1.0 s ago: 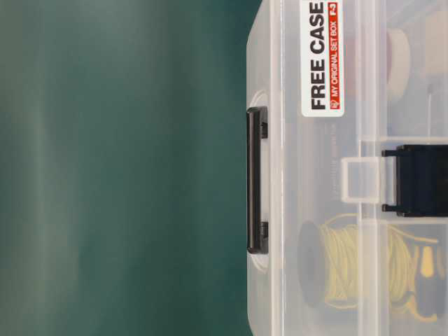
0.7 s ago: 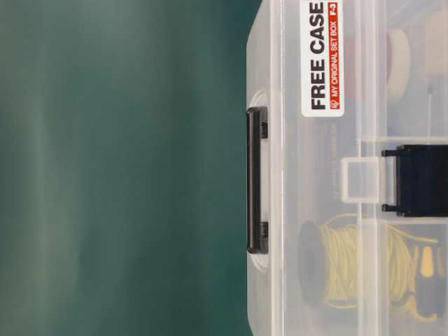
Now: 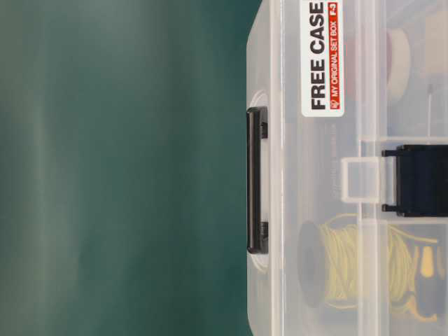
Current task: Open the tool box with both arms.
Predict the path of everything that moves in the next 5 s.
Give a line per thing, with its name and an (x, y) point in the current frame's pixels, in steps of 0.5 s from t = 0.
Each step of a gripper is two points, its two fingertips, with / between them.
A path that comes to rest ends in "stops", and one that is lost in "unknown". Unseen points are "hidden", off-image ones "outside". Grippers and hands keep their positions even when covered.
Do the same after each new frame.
translucent plastic toolbox lid: (311, 170) (311, 170) (311, 170) (308, 170) (288, 169) (252, 169) (242, 170) (232, 173) (224, 176) (218, 179) (219, 183)
black robot gripper: outside outside outside outside outside outside outside outside (202, 14)/(218, 10) (195, 30)/(203, 28) (186, 40)/(193, 37)

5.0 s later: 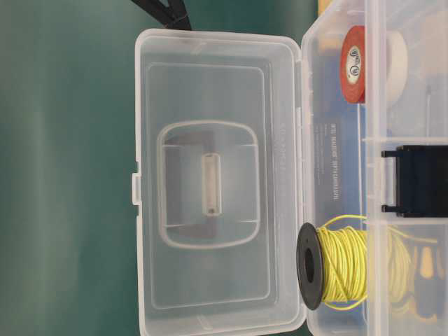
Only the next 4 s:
translucent plastic toolbox lid: (219, 183) (226, 183) (247, 183) stops
black robot gripper: (186, 40)/(193, 37) (178, 31)/(184, 29) (169, 2)/(174, 1) outside (179, 4)/(185, 1) outside outside outside outside

